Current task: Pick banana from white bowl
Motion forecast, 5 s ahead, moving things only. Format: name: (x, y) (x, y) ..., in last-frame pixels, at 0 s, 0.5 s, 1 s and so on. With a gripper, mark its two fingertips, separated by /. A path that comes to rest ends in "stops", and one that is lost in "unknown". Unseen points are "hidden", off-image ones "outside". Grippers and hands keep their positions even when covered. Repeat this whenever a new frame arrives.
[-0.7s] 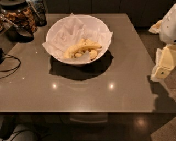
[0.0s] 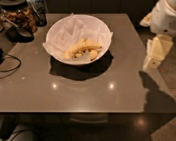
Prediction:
robot gripper with cream fingers: (146, 69)/(141, 24) (139, 63)/(134, 20) (133, 57)/(127, 17) (123, 50)/(117, 16) (109, 44)/(104, 18) (99, 42)/(94, 20) (94, 43)/(89, 25) (90, 44)/(86, 29) (88, 46)/(84, 32) (86, 48)/(83, 35) (85, 49)/(82, 37)

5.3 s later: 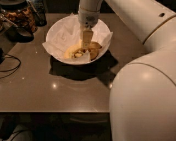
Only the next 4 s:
spotted yellow banana: (84, 47) (84, 47) (84, 47) (84, 47) (84, 47) (86, 46) (91, 44) (95, 43) (98, 44)
robot gripper with cream fingers: (85, 49)/(82, 38) (84, 50)/(81, 40) (83, 51)/(81, 41) (83, 52)/(81, 43) (83, 51)/(82, 44) (85, 50)/(84, 44) (91, 47)/(90, 40) (95, 47)/(93, 39) (98, 49)/(95, 40)

